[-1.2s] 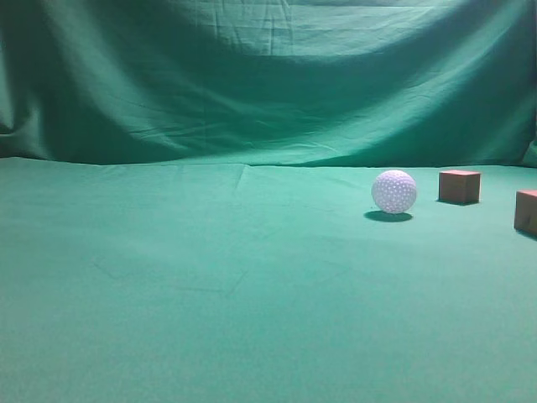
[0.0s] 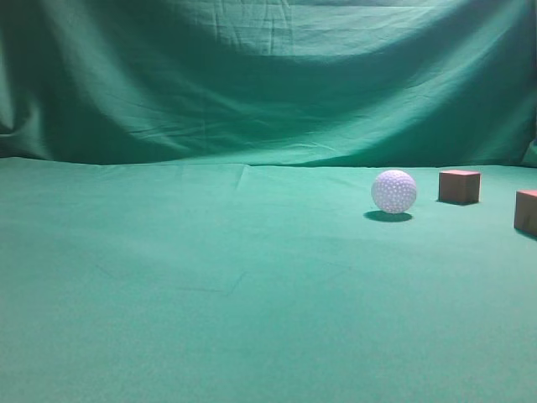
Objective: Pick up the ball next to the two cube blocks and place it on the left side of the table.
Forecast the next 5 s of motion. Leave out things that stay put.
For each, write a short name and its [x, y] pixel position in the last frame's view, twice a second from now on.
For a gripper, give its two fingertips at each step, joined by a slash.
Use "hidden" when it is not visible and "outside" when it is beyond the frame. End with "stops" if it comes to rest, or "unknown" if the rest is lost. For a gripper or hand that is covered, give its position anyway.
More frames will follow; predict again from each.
white dimpled ball: [394, 191] [394, 191] [394, 191] [394, 191] [394, 191] [394, 191] [397, 191] [373, 160] [203, 96] [52, 135] [12, 183]
black robot gripper: outside outside outside outside outside [372, 126]/[411, 135] [362, 191]/[415, 194] [344, 169]/[384, 160] [175, 98]/[216, 101] [33, 133]/[66, 141] [0, 150]/[40, 170]

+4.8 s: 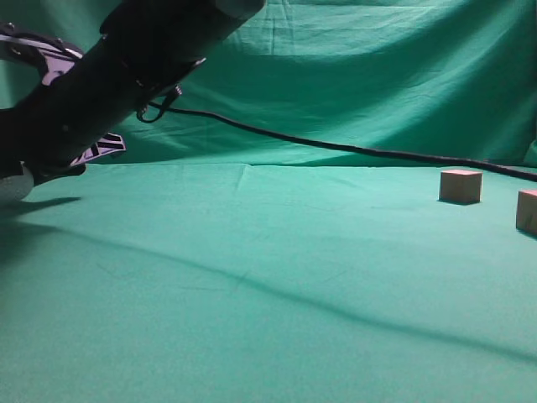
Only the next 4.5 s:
black robot gripper: [0, 178]/[27, 185] [0, 122]/[54, 155] outside outside outside outside outside outside outside outside

